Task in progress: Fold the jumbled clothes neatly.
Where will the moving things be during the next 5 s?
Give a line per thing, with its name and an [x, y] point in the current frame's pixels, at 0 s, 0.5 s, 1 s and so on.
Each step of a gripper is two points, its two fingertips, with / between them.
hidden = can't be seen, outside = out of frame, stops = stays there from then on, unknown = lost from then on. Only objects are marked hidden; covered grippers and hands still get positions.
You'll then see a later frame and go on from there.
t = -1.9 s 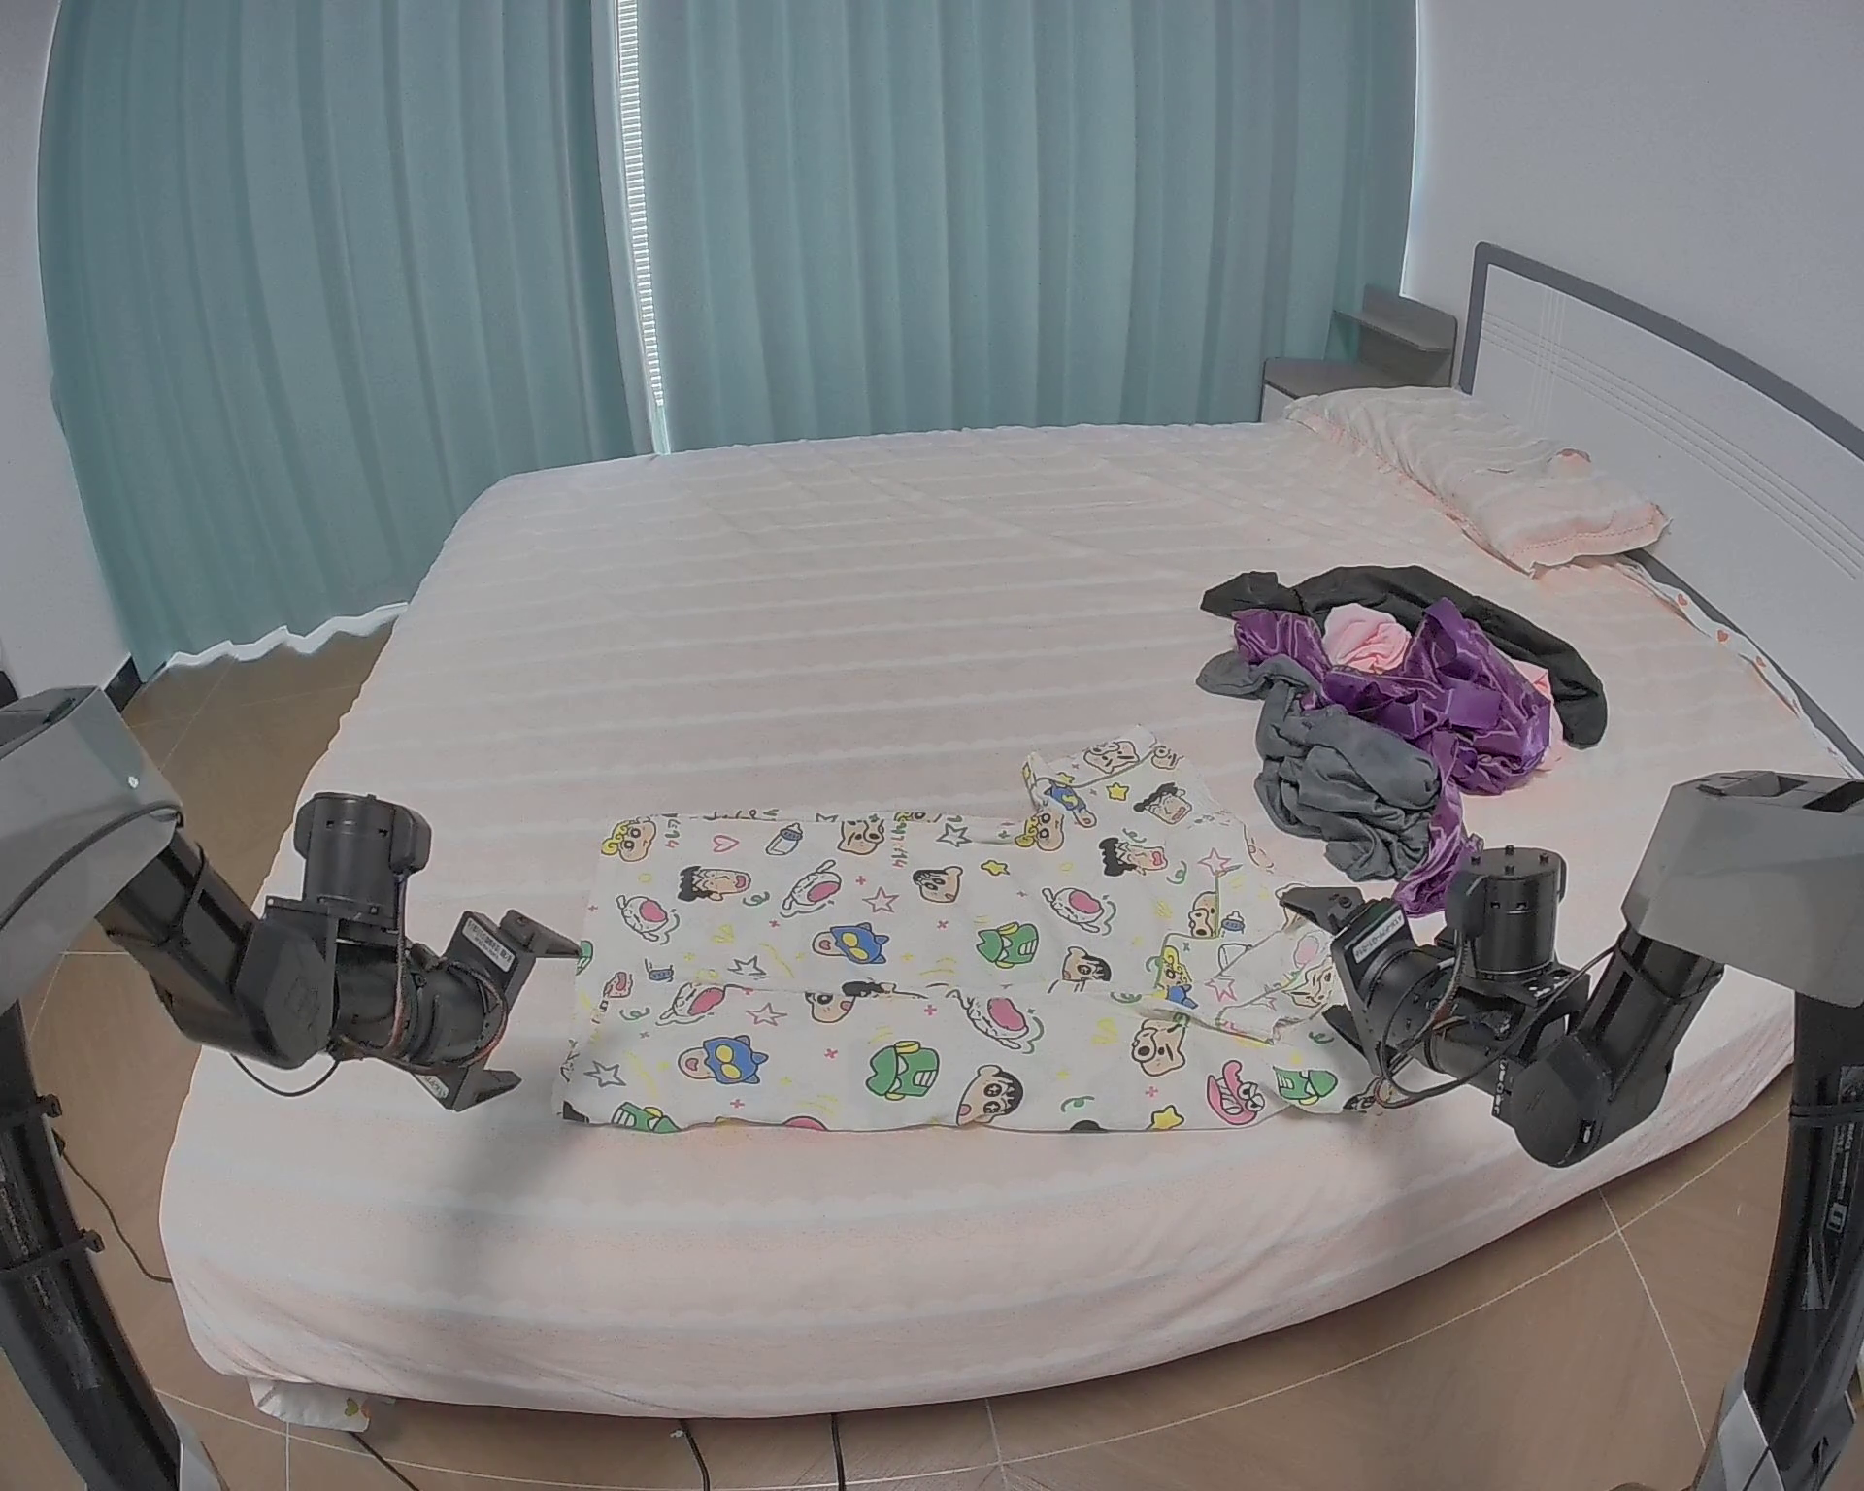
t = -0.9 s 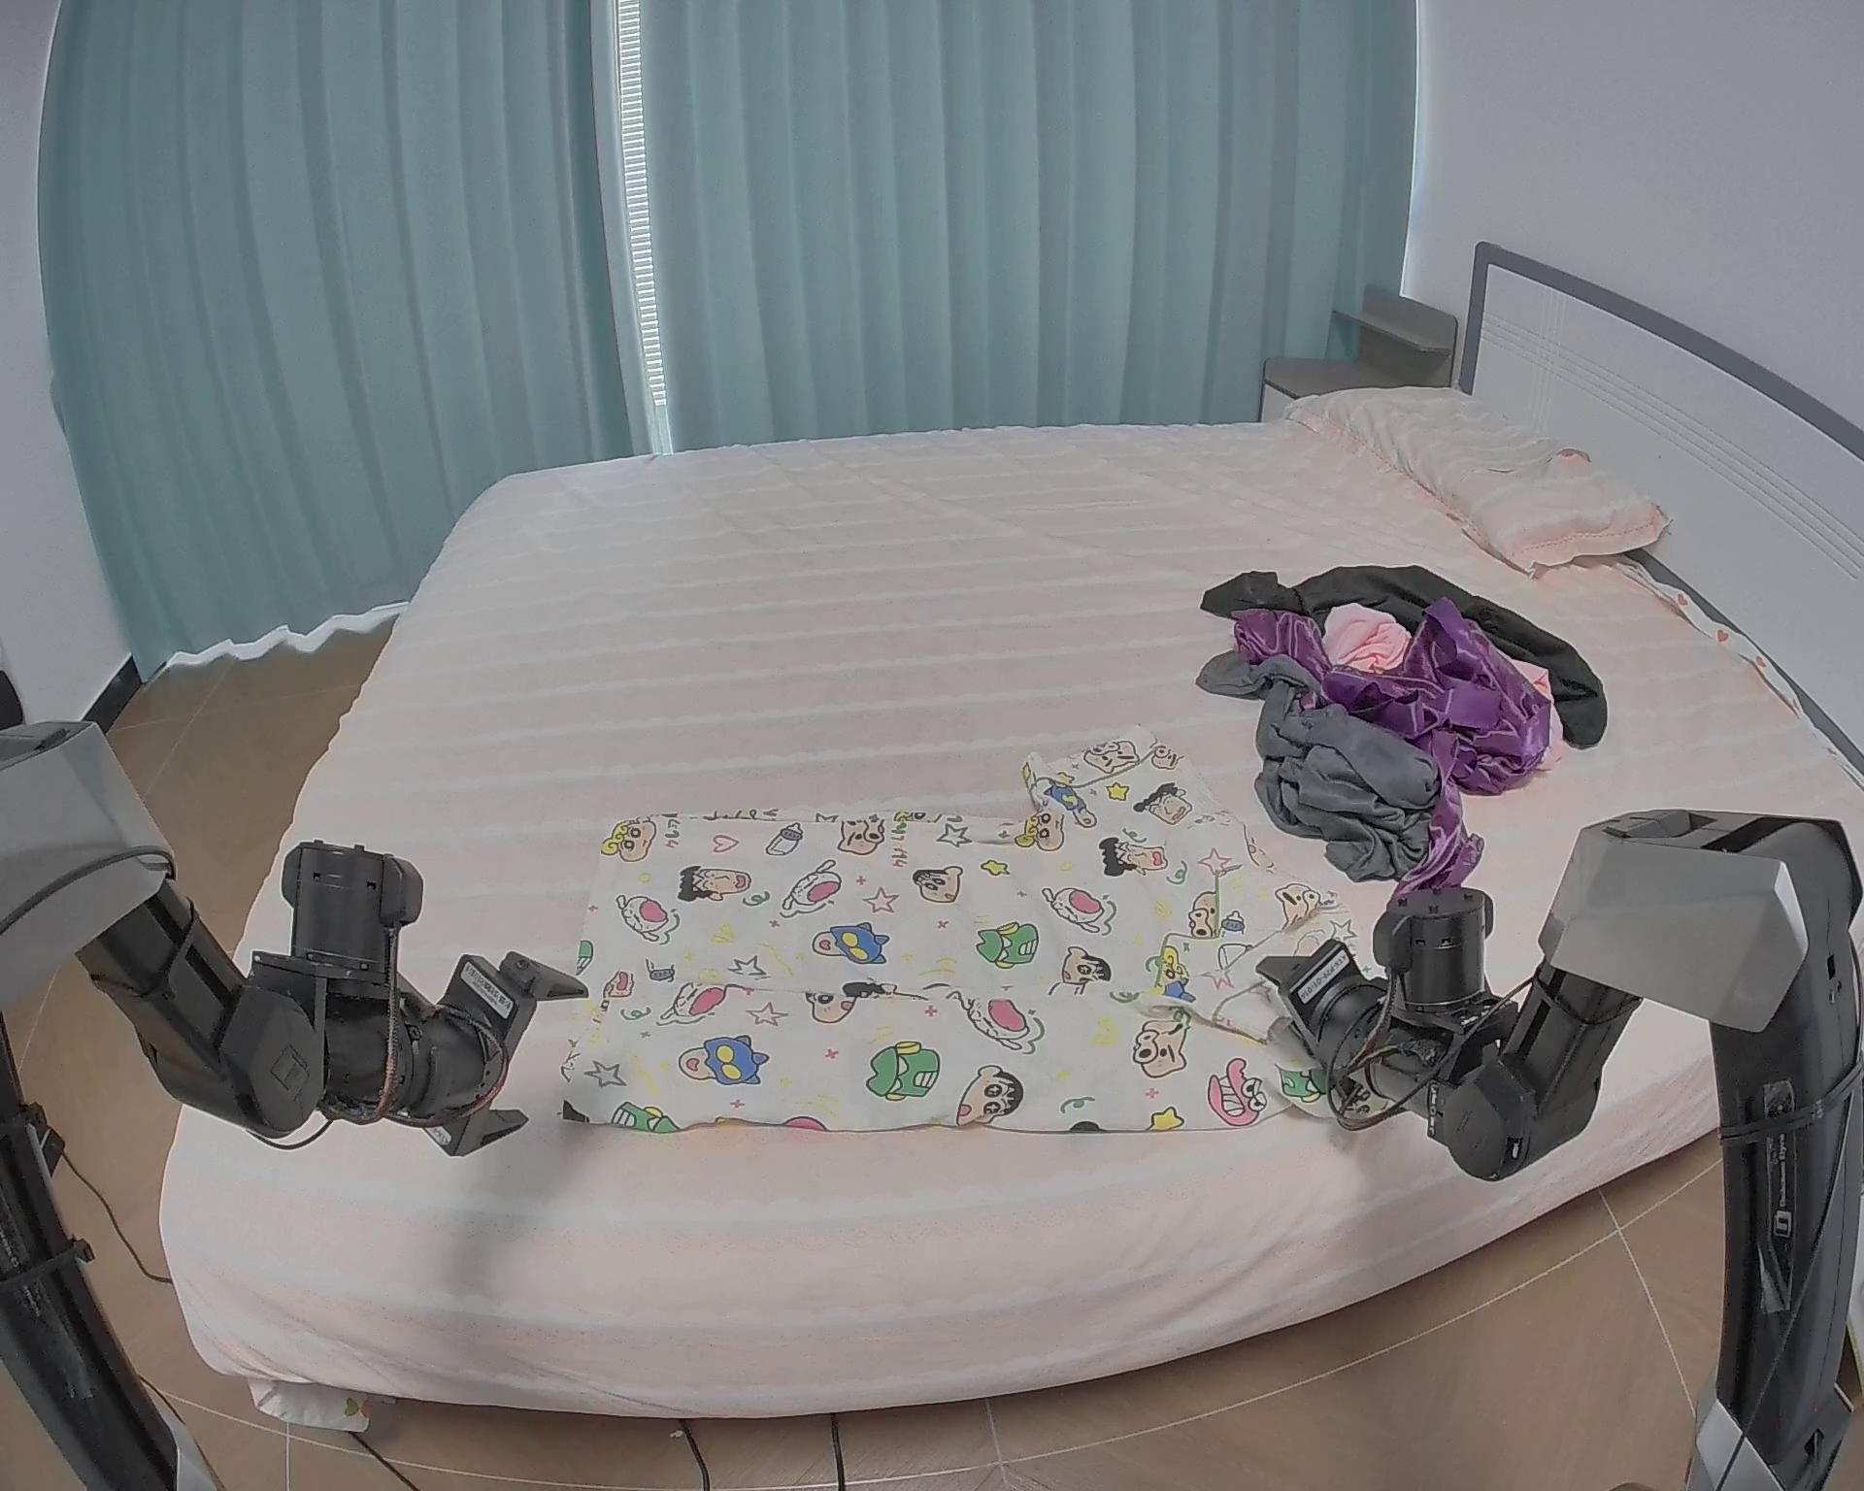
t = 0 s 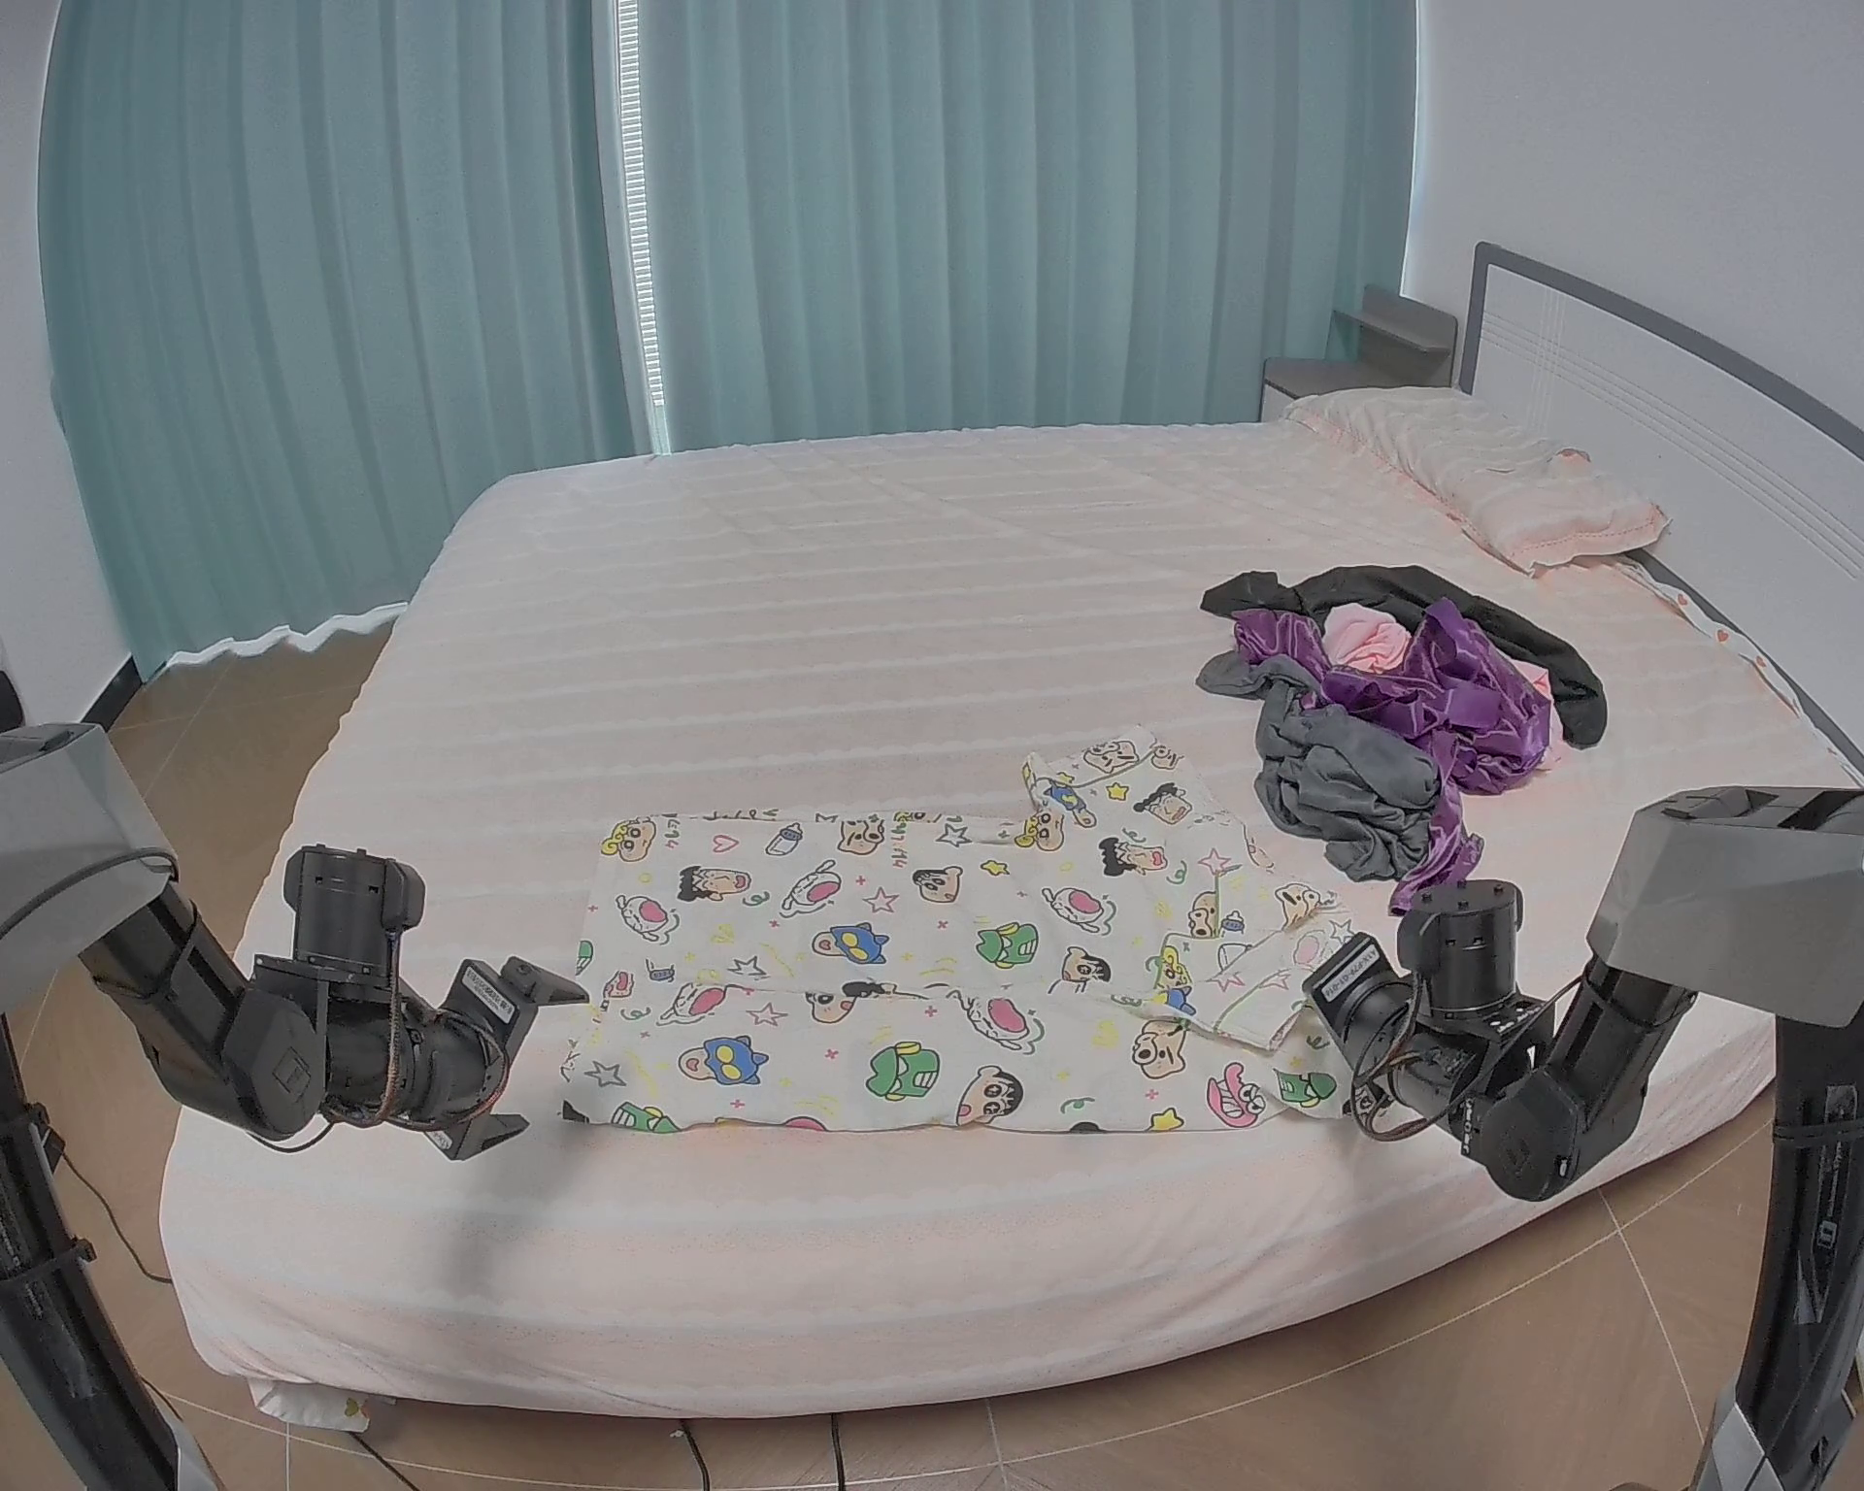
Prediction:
white cartoon-print pajama shirt: [976, 958] [976, 958] [976, 961] [976, 961] [976, 961] [976, 966] [978, 1003] [968, 1052] [935, 1060] [926, 1101] [926, 1115]
robot's left gripper: [524, 1119]/[581, 1001] [525, 1124]/[583, 1007] [528, 1128]/[587, 1011] [530, 1131]/[589, 1015] [548, 1141]/[611, 1027] [555, 1135]/[616, 1019] [559, 1132]/[621, 1016] [565, 1134]/[627, 1018] [561, 1131]/[624, 1016] [548, 1106]/[612, 996] [485, 1106]/[570, 1064]
robot's right gripper: [1309, 988]/[1312, 992] [1303, 1010]/[1307, 1014] [1295, 1074]/[1300, 1076] [1247, 1046]/[1356, 1096] [1273, 996]/[1355, 1068] [1310, 952]/[1383, 1032] [1322, 922]/[1394, 1004] [1321, 920]/[1394, 1002] [1320, 922]/[1393, 1004] [1316, 928]/[1390, 1009] [1313, 936]/[1388, 1017]

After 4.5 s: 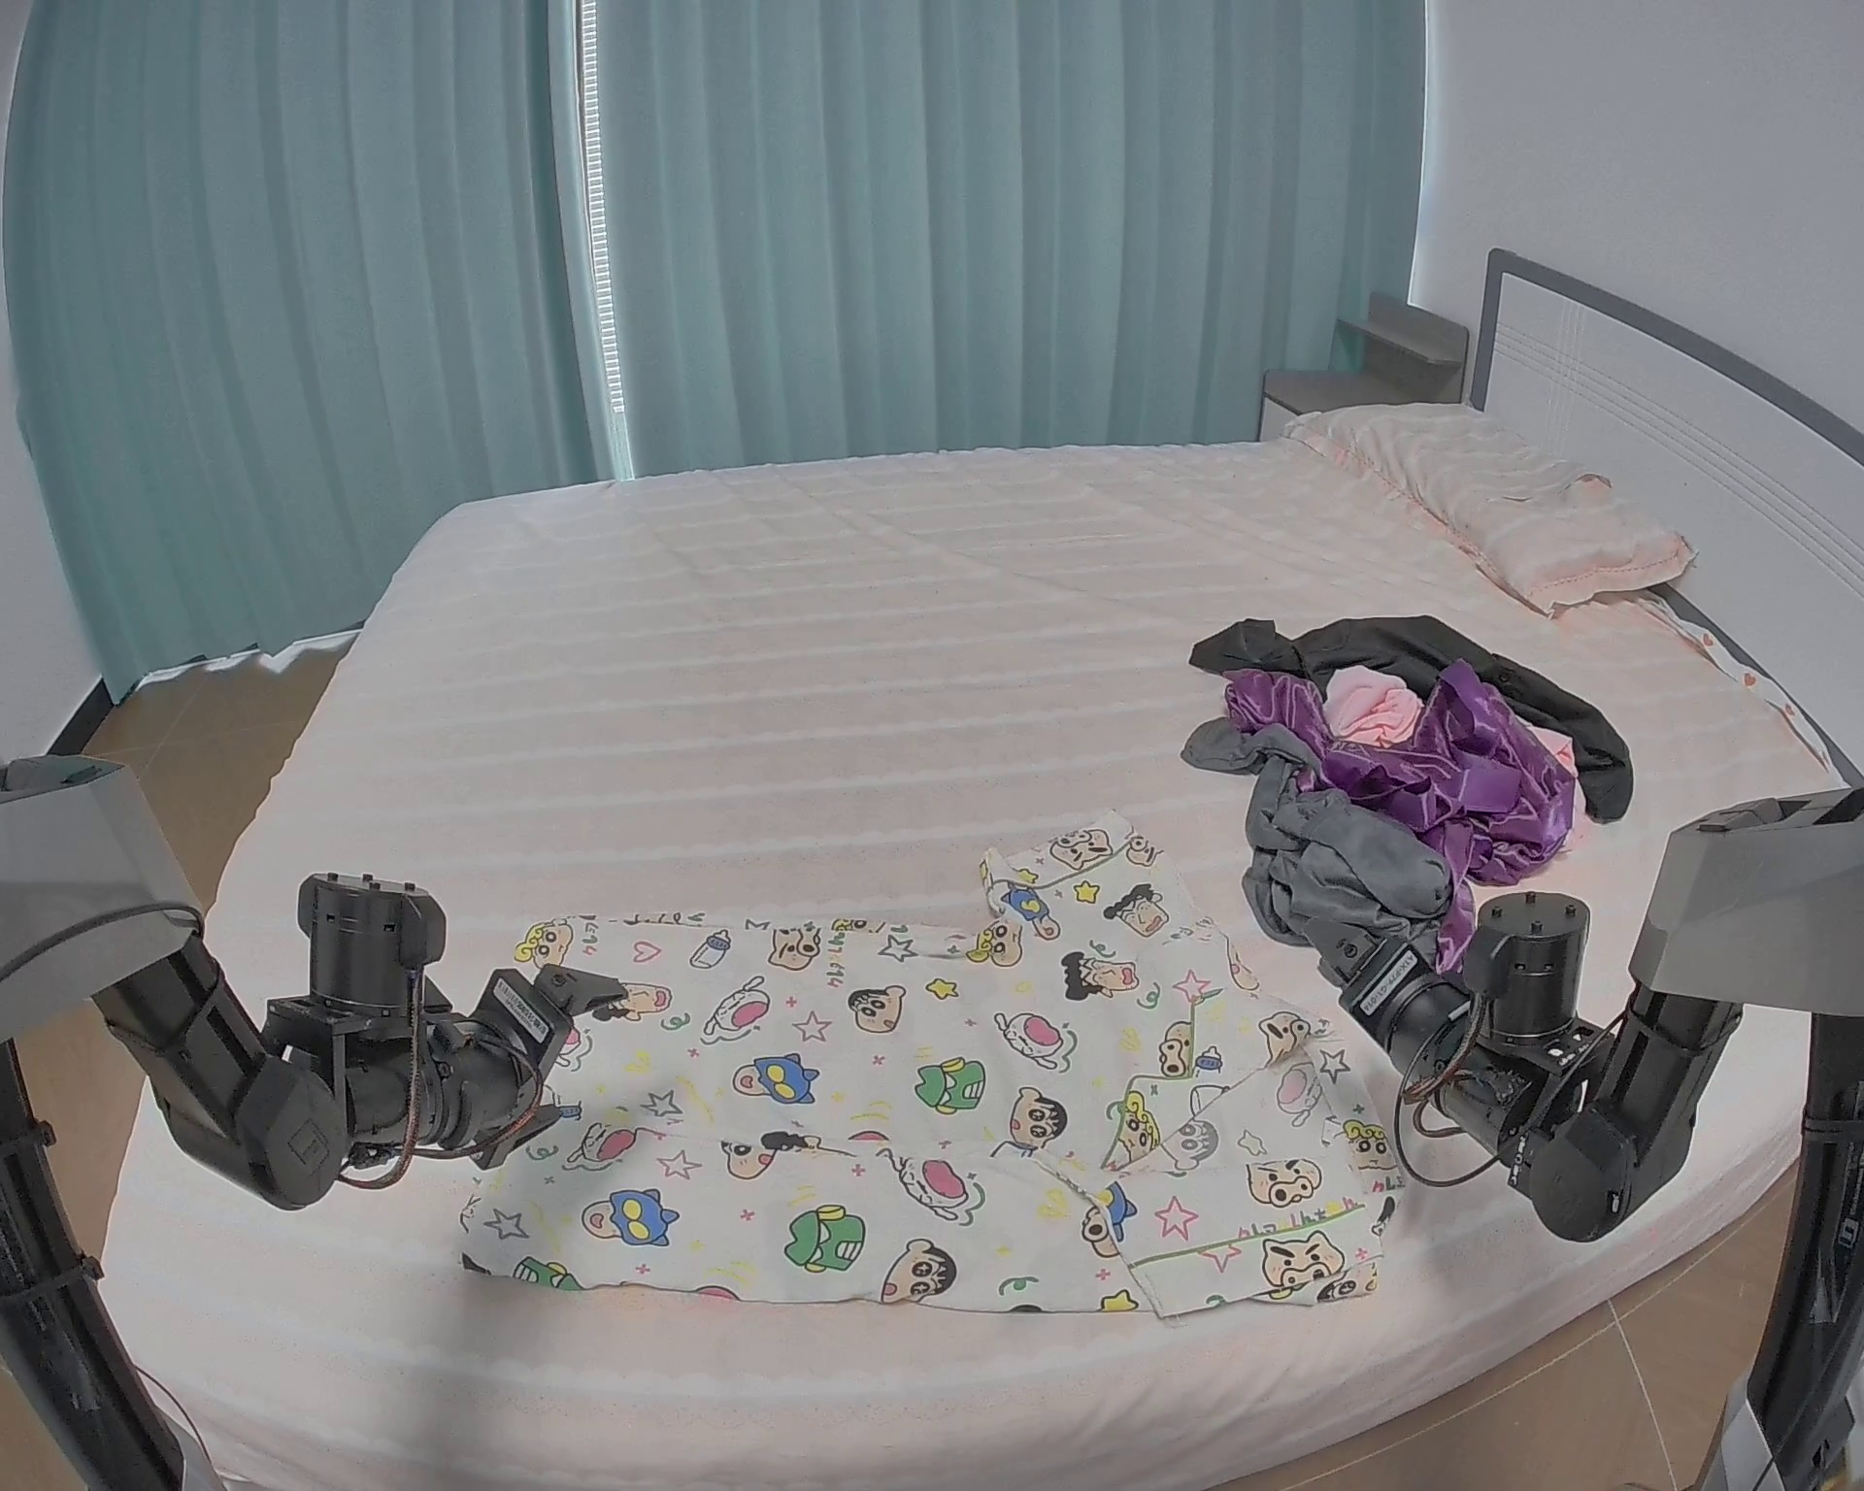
robot's left gripper: [548, 1106]/[612, 996] [485, 1106]/[570, 1064] [481, 1152]/[565, 1138] [483, 1186]/[569, 1181] [500, 1207]/[543, 1205] [498, 1229]/[503, 1229] [485, 1298]/[490, 1298] [478, 1307]/[511, 1314] [435, 1236]/[532, 1232] [471, 1196]/[557, 1181] [477, 1215]/[563, 1205]
robot's right gripper: [1316, 928]/[1390, 1009] [1313, 936]/[1388, 1017] [1308, 951]/[1385, 1030] [1307, 952]/[1383, 1031] [1303, 959]/[1381, 1037] [1295, 968]/[1374, 1044] [1292, 970]/[1371, 1046] [1290, 971]/[1371, 1047] [1292, 1027]/[1376, 1076] [1309, 1144]/[1384, 1162] [1289, 1174]/[1360, 1177]

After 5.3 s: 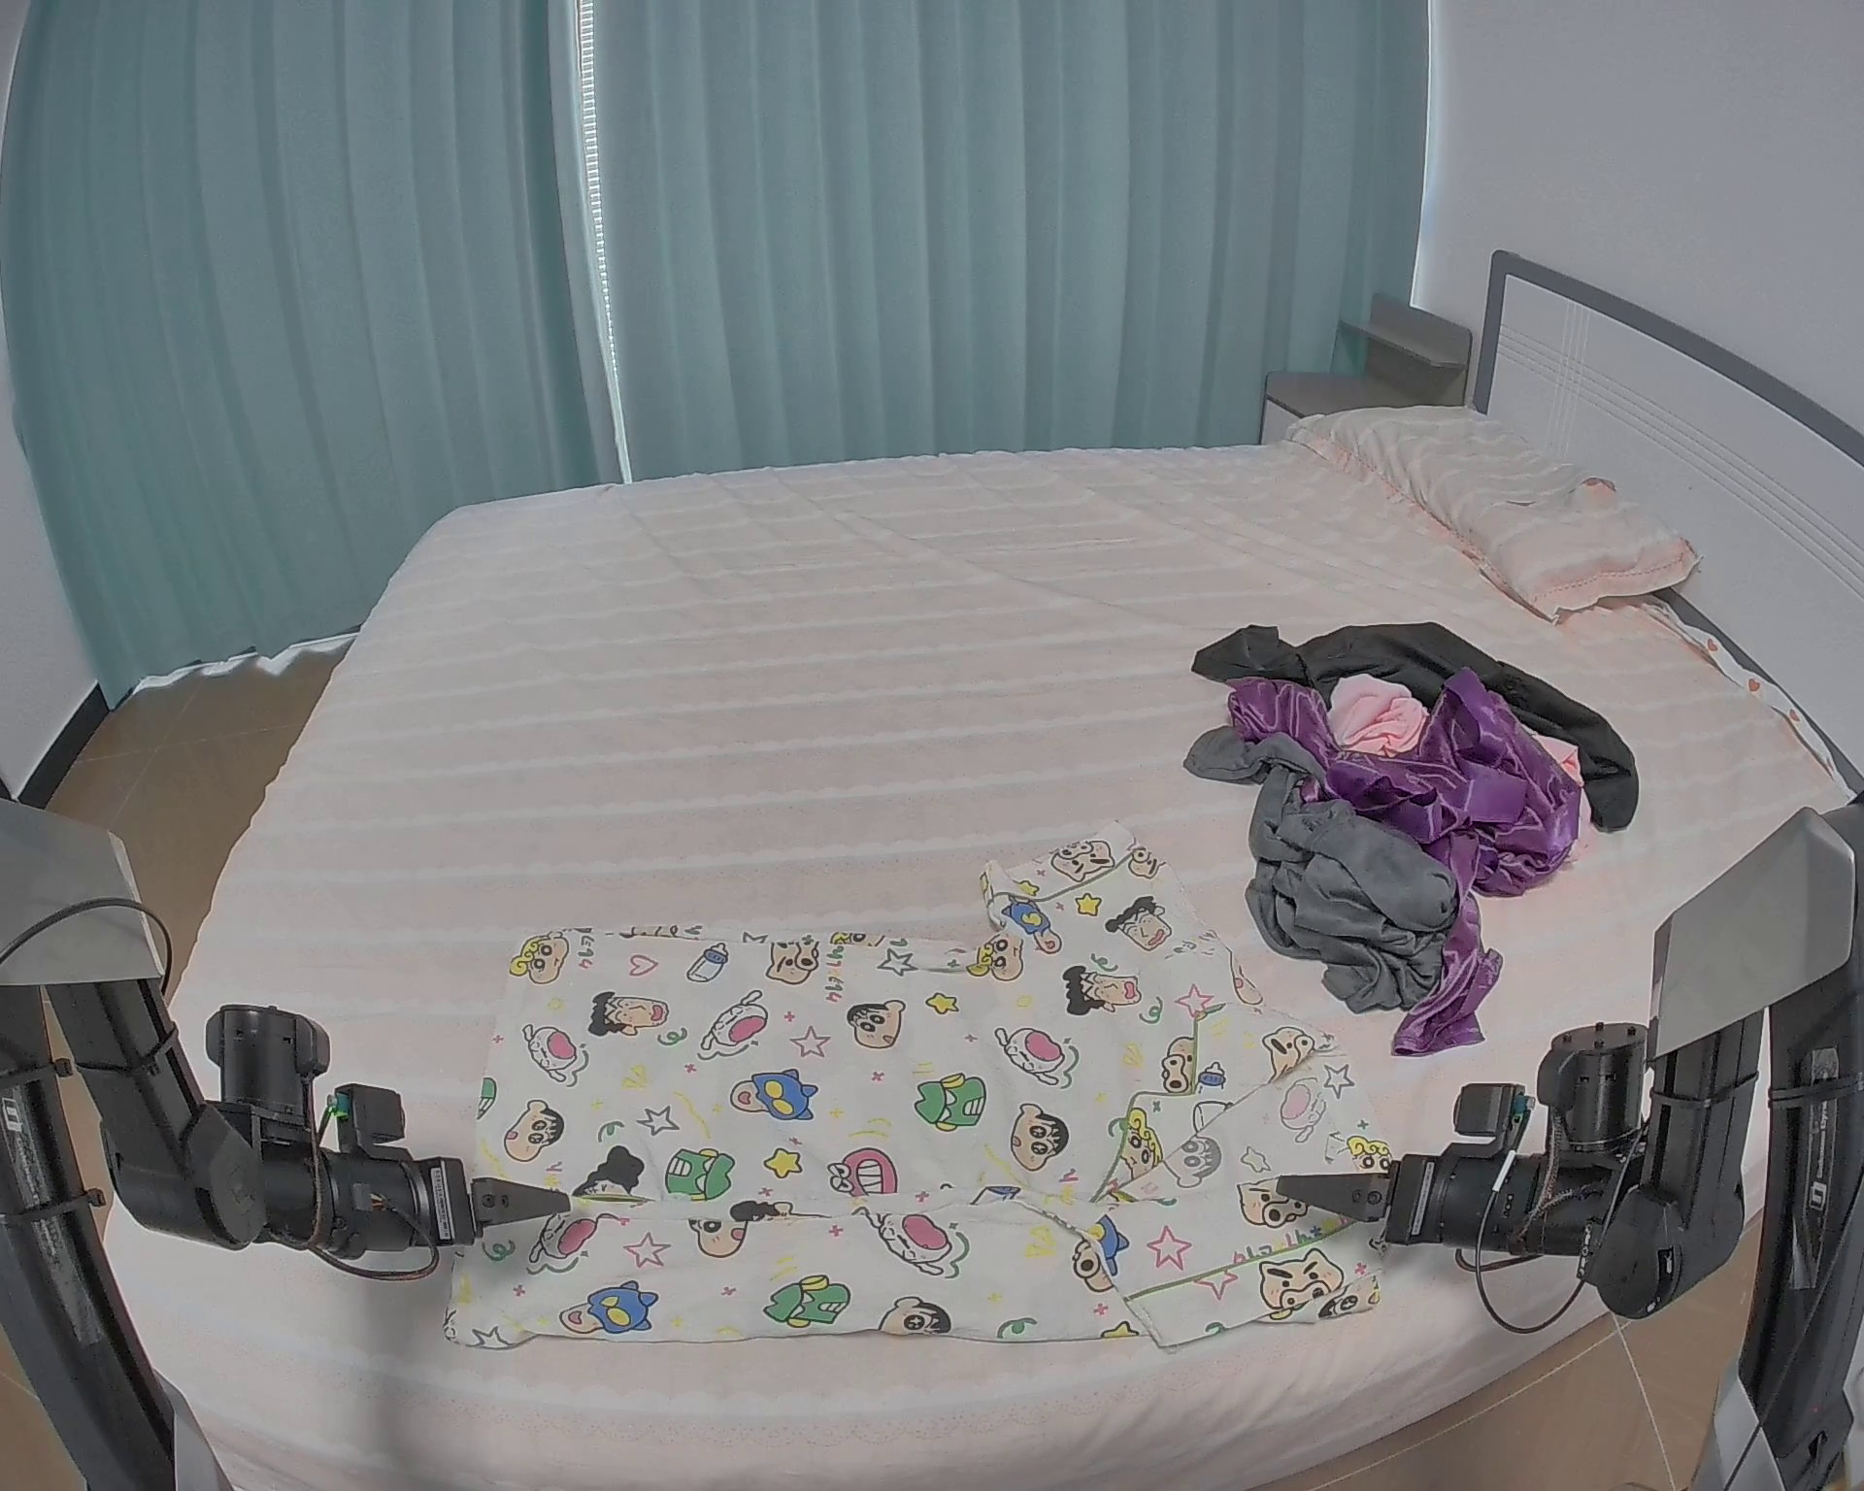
white cartoon-print pajama shirt: [923, 1124] [923, 1124] [923, 1119] [923, 1113] [923, 1114] [923, 1120] [927, 1162] [929, 1190] stops
robot's left gripper: [478, 1213]/[564, 1203] [488, 1208]/[557, 1199] [521, 1201]/[526, 1201] [517, 1173]/[521, 1172] [506, 1185]/[557, 1173] [463, 1153]/[541, 1102] [435, 1125]/[506, 1066] [437, 1055]/[511, 999] [503, 1004]/[580, 959] [492, 1021]/[574, 985] [521, 1013]/[549, 1001]
robot's right gripper: [1280, 1186]/[1350, 1187] [1292, 1190]/[1306, 1190] [1301, 1173]/[1304, 1173] [1301, 1105]/[1305, 1105] [1282, 1109]/[1310, 1109] [1296, 1046]/[1371, 1079] [1303, 1023]/[1379, 1059] [1294, 1029]/[1371, 1064] [1281, 1051]/[1360, 1082] stops

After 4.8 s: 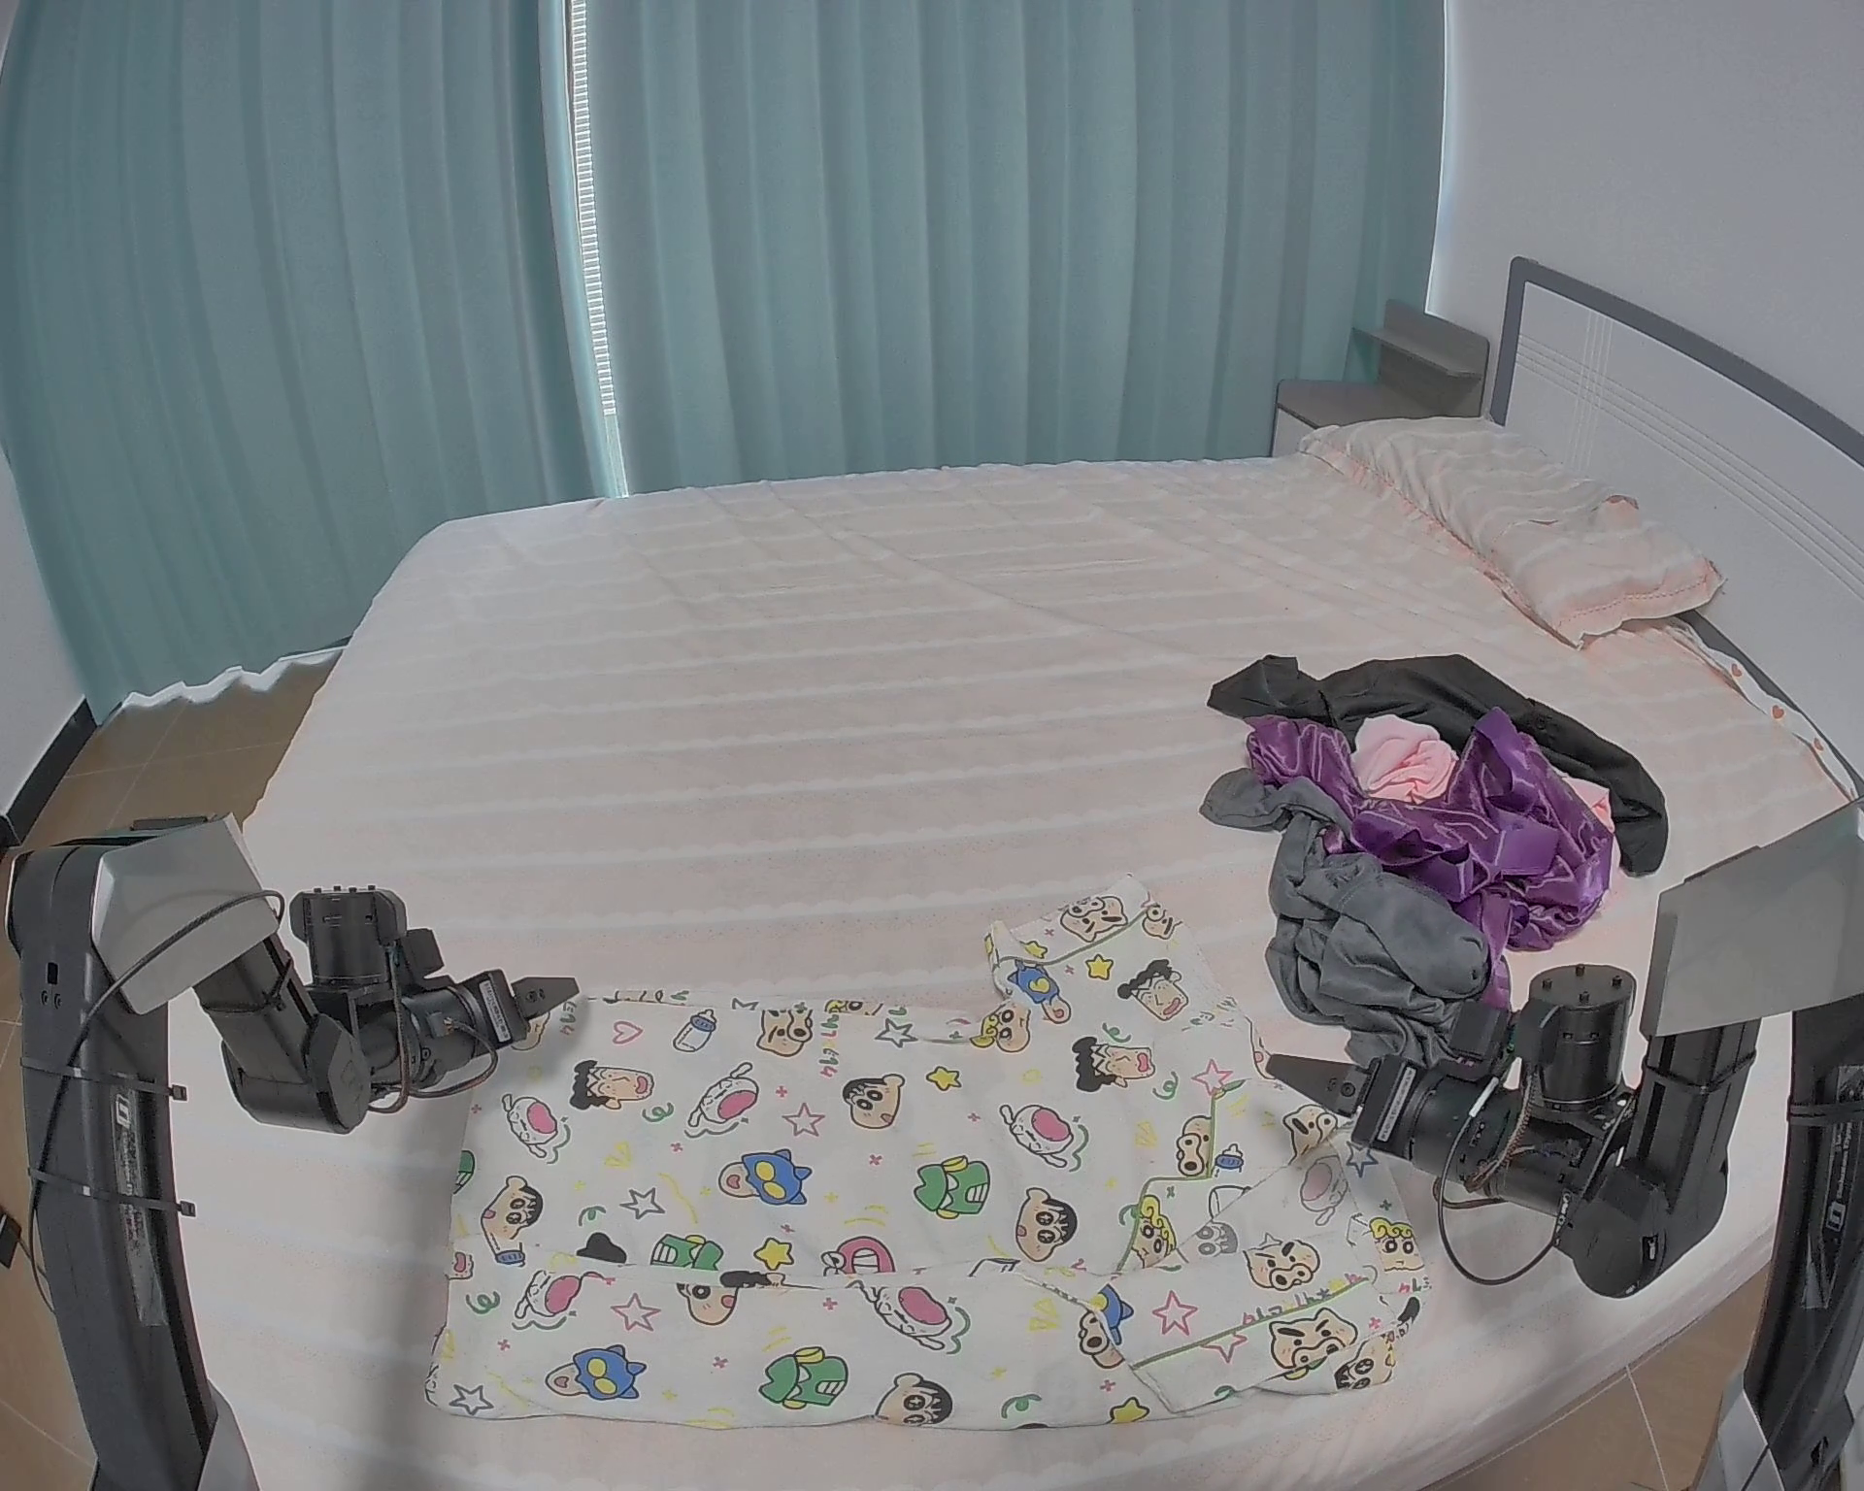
robot's left gripper: [490, 1023]/[572, 990] [529, 994]/[533, 992] [507, 989]/[510, 988] [503, 995]/[506, 993] [502, 986]/[505, 984] [498, 976]/[501, 974] stops
robot's right gripper: [1274, 1063]/[1354, 1093] [1252, 981]/[1330, 1015] [1178, 880]/[1260, 924] [1094, 915]/[1179, 952] [1155, 929]/[1159, 931] [1174, 929]/[1177, 931] [1150, 917]/[1198, 948] [1120, 943]/[1177, 973] [1171, 946]/[1174, 947] [1186, 948]/[1189, 950] [1201, 935]/[1203, 937]

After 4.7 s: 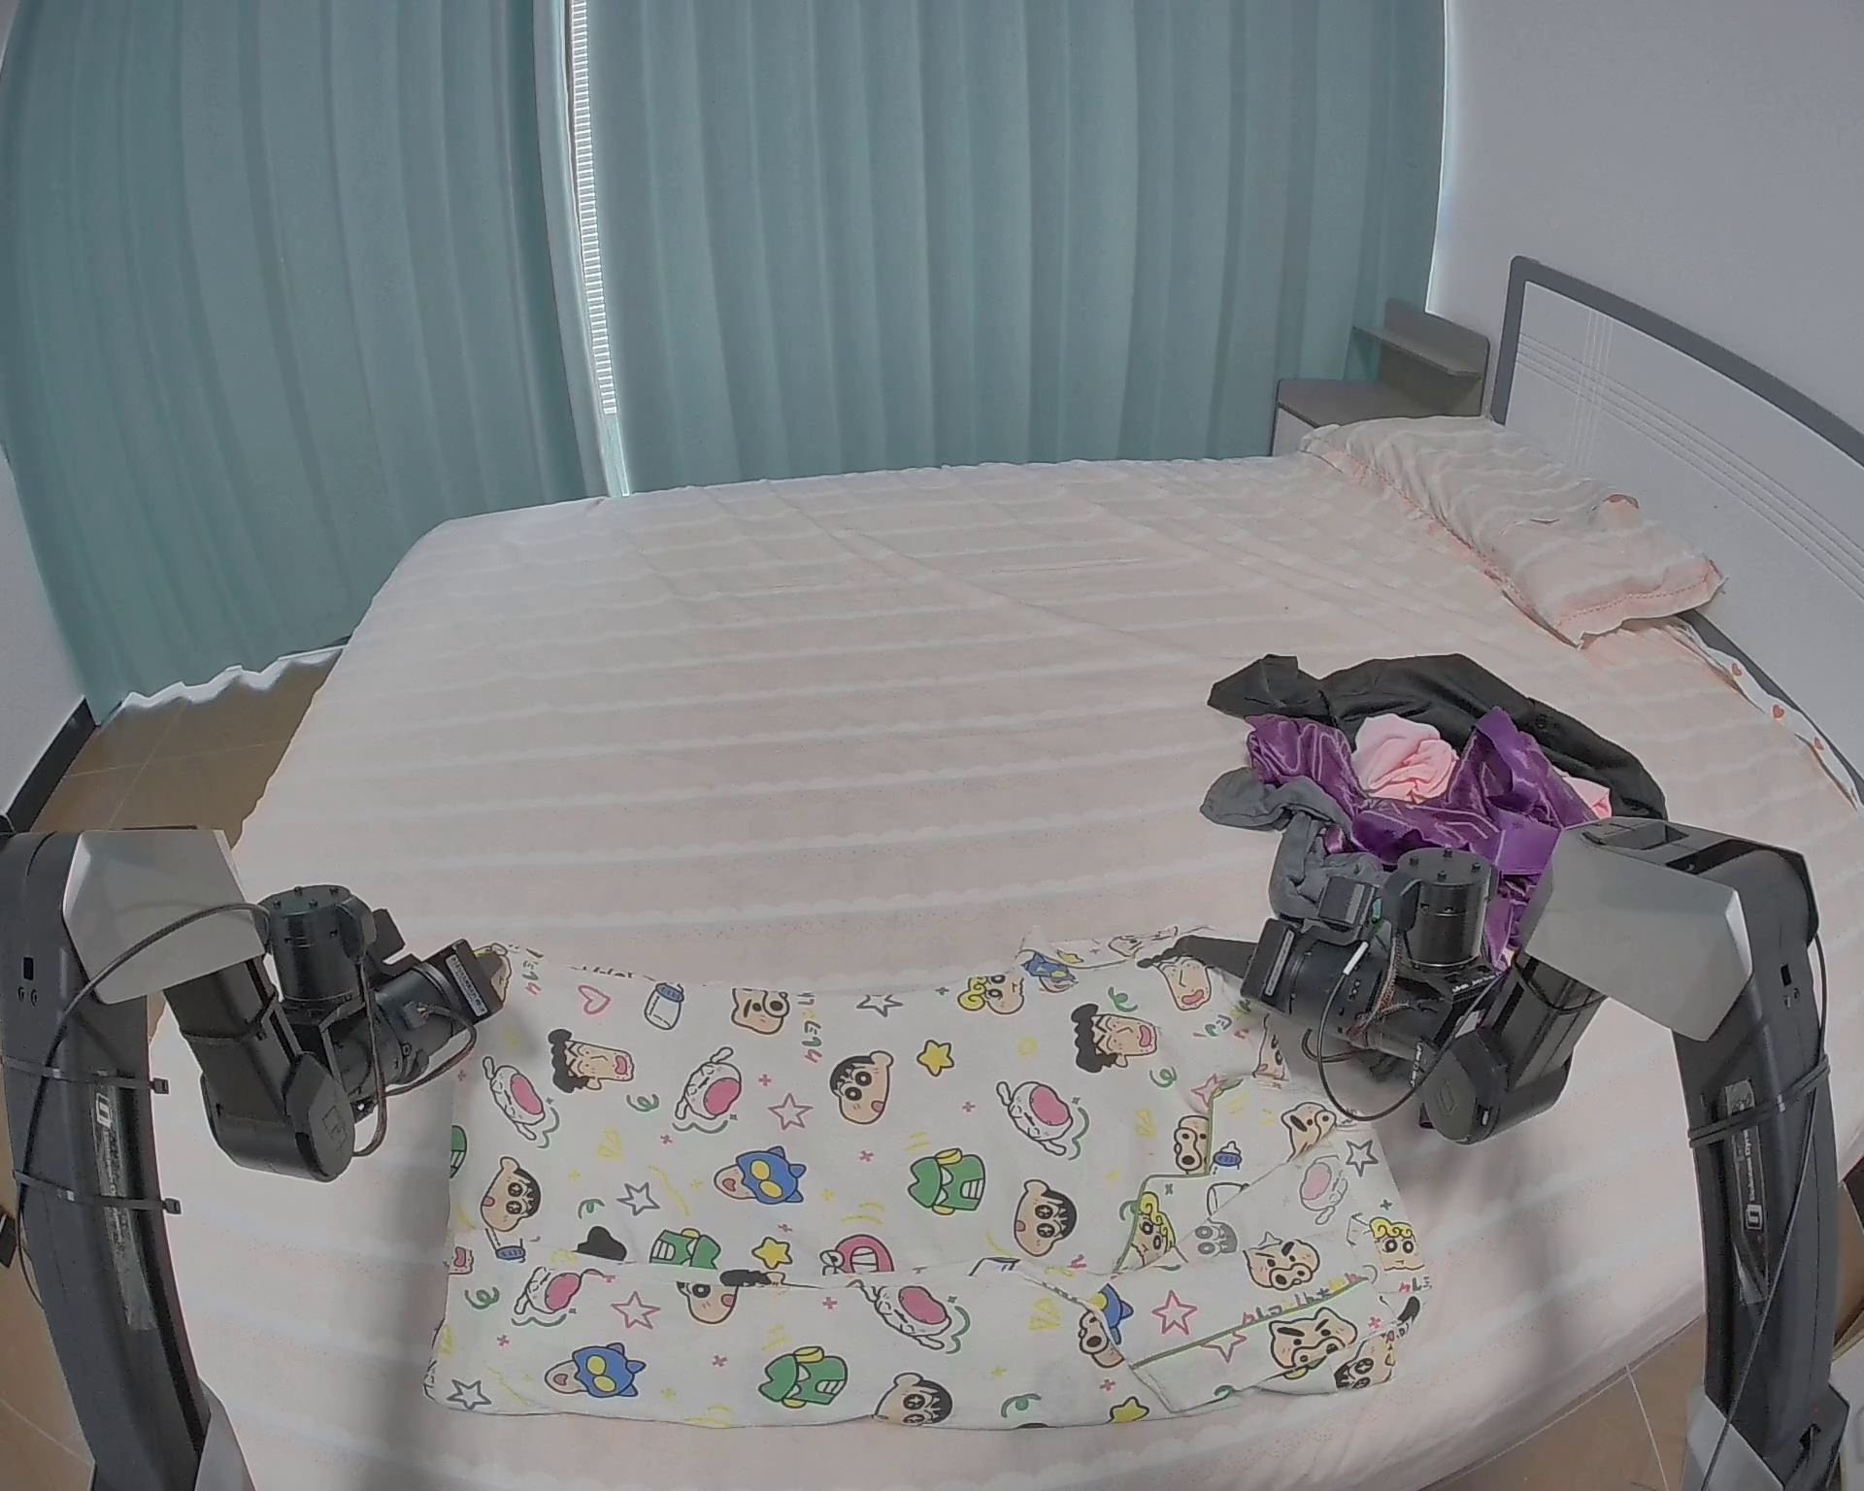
white cartoon-print pajama shirt: [929, 1188] [927, 1195] [926, 1208] [926, 1232] [926, 1253] [926, 1262] stops
robot's left gripper: [490, 961]/[493, 960] [491, 976]/[494, 975] [470, 997]/[473, 995] [464, 1073]/[467, 1072] [454, 1159]/[458, 1158] [471, 1234]/[475, 1234] [454, 1269]/[510, 1269] [398, 1269]/[482, 1251] [391, 1199]/[421, 1106] [421, 1160]/[445, 1053] [427, 1167]/[452, 1062]
robot's right gripper: [1194, 939]/[1196, 940] [1208, 942]/[1210, 944] [1225, 965]/[1227, 966] [1243, 1048]/[1246, 1048] [1260, 1124]/[1263, 1124] [1268, 1200]/[1270, 1199] [1266, 1230]/[1293, 1219] [1329, 1164]/[1397, 1149] [1235, 1047]/[1302, 1059] [1135, 1103]/[1208, 1138] [1158, 1182]/[1243, 1210]

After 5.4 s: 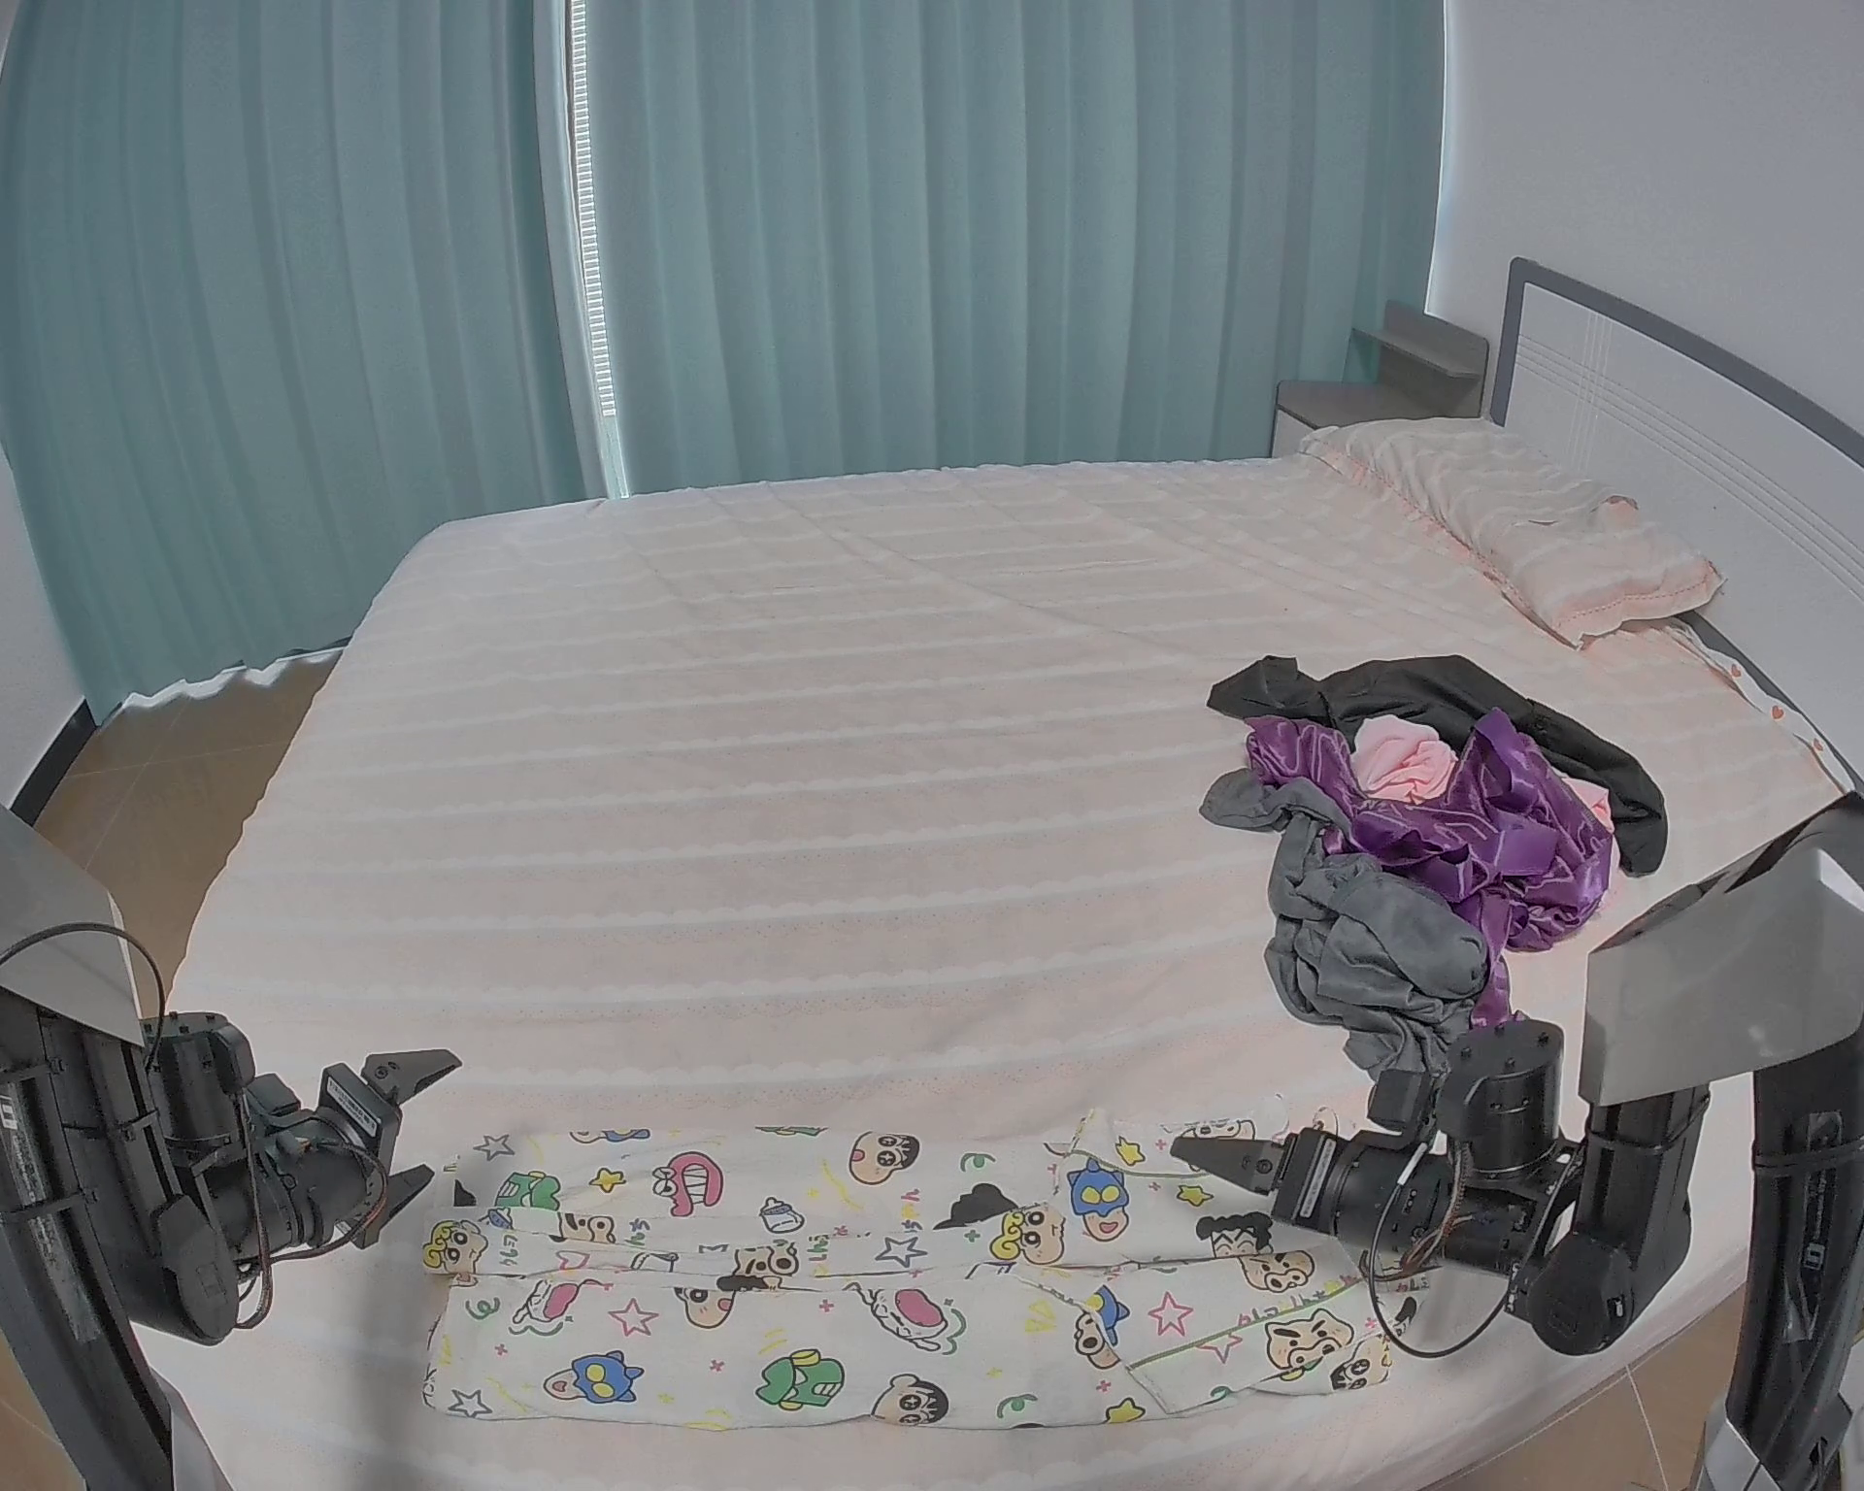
robot's left gripper: [427, 1168]/[453, 1063] [430, 1170]/[456, 1065] [432, 1173]/[459, 1069] [432, 1173]/[459, 1069] [432, 1179]/[461, 1077] [432, 1180]/[462, 1078] [432, 1181]/[462, 1078] [420, 1166]/[456, 1069] [409, 1141]/[479, 1073] [430, 1193]/[524, 1158] [457, 1223]/[535, 1198]
robot's right gripper: [1182, 1130]/[1266, 1160] [1026, 1105]/[1120, 1129] [1002, 1136]/[1101, 1155] [1196, 1147]/[1295, 1155] [1246, 1177]/[1346, 1180] [1258, 1217]/[1288, 1216] [1296, 1230]/[1300, 1230] [1255, 1246]/[1356, 1231] [1288, 1173]/[1387, 1173] [1276, 1176]/[1377, 1176] [1268, 1193]/[1371, 1192]

